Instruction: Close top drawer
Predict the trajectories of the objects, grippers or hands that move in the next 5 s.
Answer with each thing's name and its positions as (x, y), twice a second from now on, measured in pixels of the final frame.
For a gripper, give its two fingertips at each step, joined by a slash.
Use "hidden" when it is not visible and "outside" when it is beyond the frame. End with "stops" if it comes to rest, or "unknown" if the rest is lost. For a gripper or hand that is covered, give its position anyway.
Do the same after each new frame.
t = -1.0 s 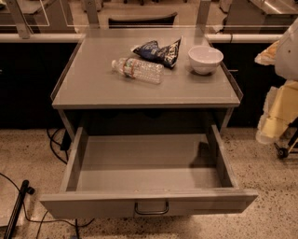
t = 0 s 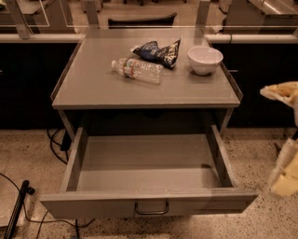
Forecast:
white gripper with yellow fingers: (262, 91)/(275, 194) (243, 130)/(247, 203) (220, 174)/(220, 195) (217, 191)/(217, 201) (210, 198)/(211, 205) (203, 198)/(203, 204) (198, 209)/(199, 214) (197, 226)/(198, 232) (197, 228)/(198, 234) (199, 219)/(201, 237) (203, 202)/(205, 237)

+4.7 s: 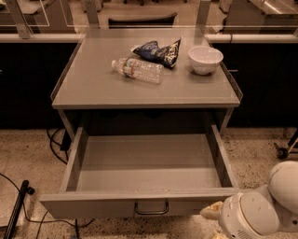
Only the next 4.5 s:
gray drawer with metal handle: (149, 164) (149, 160) (148, 151) (148, 142) (148, 140) (148, 139) (148, 135) (148, 135) (147, 127) (147, 119)
white gripper with yellow fingers: (201, 212)/(205, 237) (205, 197)/(205, 237) (199, 182)/(195, 231) (189, 175)/(183, 214) (184, 176)/(183, 193) (184, 175)/(185, 179) (185, 169)/(187, 173) (182, 169)/(183, 174) (179, 150)/(178, 172) (179, 133)/(176, 173)

